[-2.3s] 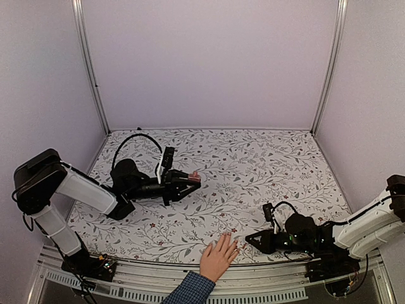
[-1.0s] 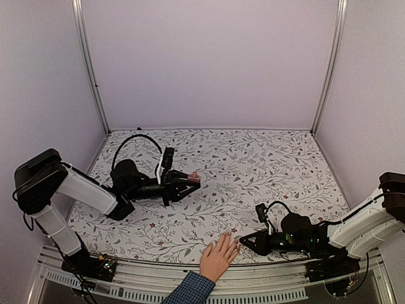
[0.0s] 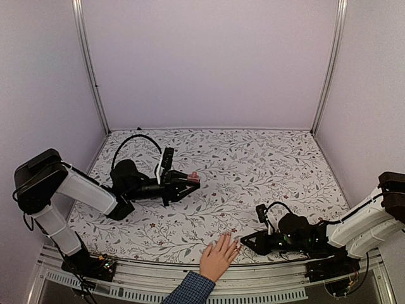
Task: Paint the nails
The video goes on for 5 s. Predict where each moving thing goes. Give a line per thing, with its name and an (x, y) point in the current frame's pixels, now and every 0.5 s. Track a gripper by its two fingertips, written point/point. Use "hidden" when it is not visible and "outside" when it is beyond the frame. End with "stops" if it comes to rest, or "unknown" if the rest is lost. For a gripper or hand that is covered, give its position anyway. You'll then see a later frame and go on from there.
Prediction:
robot's right gripper: (242, 239)/(244, 239) (243, 238)/(245, 238) (244, 236)/(246, 236) (241, 238)/(243, 237) (242, 236)/(244, 235) (242, 231)/(244, 230) (241, 237)/(244, 236) stops

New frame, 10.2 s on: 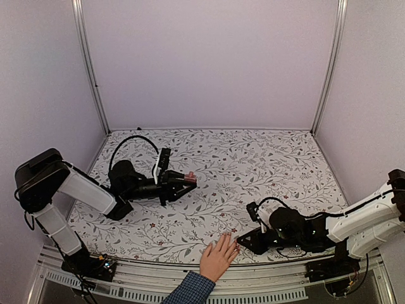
pink nail polish bottle: (190, 177) (190, 177) (190, 177) (190, 177) (190, 177) (189, 176) (187, 174) (188, 180) (192, 194) (194, 198) (196, 200)
white nail polish brush cap: (239, 241) (239, 241) (240, 240) (241, 240) (242, 238) (244, 231) (243, 202) (234, 166) (214, 168) (204, 183) (202, 185)
robot's left gripper: (195, 181)/(196, 184) (195, 181)/(195, 184) (195, 181)/(195, 184) (195, 181)/(195, 184) (195, 180)/(195, 184) (195, 180)/(195, 184) (191, 174)/(192, 178) (195, 178)/(195, 184) (199, 195)/(199, 202) (203, 200)/(202, 208) (203, 200)/(203, 208)
robot's right gripper: (239, 239)/(241, 238) (239, 240)/(241, 239) (240, 239)/(243, 238) (241, 239)/(244, 238) (241, 237)/(244, 236) (245, 232)/(248, 231) (242, 201)/(245, 200) (235, 159)/(237, 157) (211, 167)/(212, 163) (201, 187)/(201, 182) (200, 188)/(200, 183)

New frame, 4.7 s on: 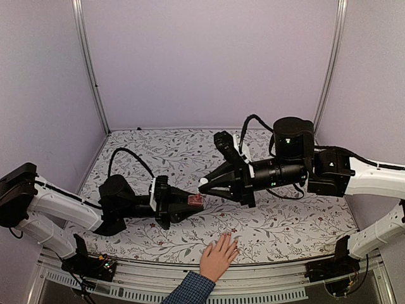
pink nail polish bottle: (196, 200) (196, 200) (196, 201) (197, 201) (198, 201) (199, 201) (199, 201) (199, 196) (201, 188) (201, 187) (201, 205)
white nail polish brush cap: (202, 185) (201, 184) (201, 185) (201, 187) (201, 190) (201, 191) (201, 193) (201, 188) (203, 179) (202, 179) (203, 198)
robot's left gripper: (203, 200)/(203, 208) (203, 201)/(203, 209) (203, 201)/(203, 209) (205, 201)/(205, 209) (206, 200)/(206, 208) (206, 202)/(206, 209) (206, 202)/(206, 210) (206, 197)/(207, 205) (206, 187)/(209, 192) (208, 186)/(210, 192) (209, 207)/(208, 215)
robot's right gripper: (201, 188)/(201, 183) (200, 187)/(200, 182) (199, 187)/(200, 182) (199, 191)/(200, 186) (199, 193)/(199, 189) (199, 195)/(199, 191) (199, 197)/(200, 193) (199, 191)/(200, 187) (200, 181)/(202, 178) (195, 189)/(206, 173) (212, 210)/(210, 180)

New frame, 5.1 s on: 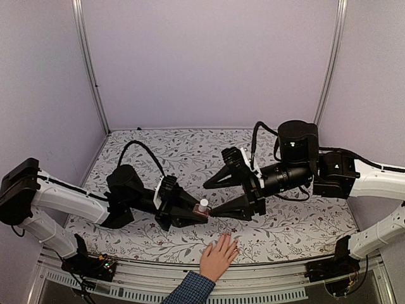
pink nail polish bottle: (201, 212) (201, 218) (199, 217) (198, 202) (199, 188) (201, 176) (202, 177) (202, 193) (202, 207) (201, 206) (200, 204)
white nail polish brush cap: (203, 205) (203, 212) (201, 211) (199, 195) (200, 179) (203, 167) (204, 168) (205, 185) (206, 201) (204, 199) (202, 197)
robot's left gripper: (210, 212)/(207, 220) (211, 224)/(206, 231) (209, 222)/(204, 230) (207, 205)/(204, 213) (205, 173)/(207, 178) (207, 167)/(211, 171) (206, 170)/(209, 176) (209, 197)/(207, 205) (213, 213)/(209, 220) (213, 217)/(207, 224) (211, 212)/(206, 219)
robot's right gripper: (210, 213)/(205, 187) (204, 222)/(198, 209) (200, 217)/(198, 212) (196, 202)/(195, 196) (194, 167)/(197, 163) (199, 160)/(202, 158) (200, 175)/(209, 161) (212, 199)/(211, 175) (205, 213)/(201, 196) (203, 212)/(201, 206) (200, 209)/(199, 203)

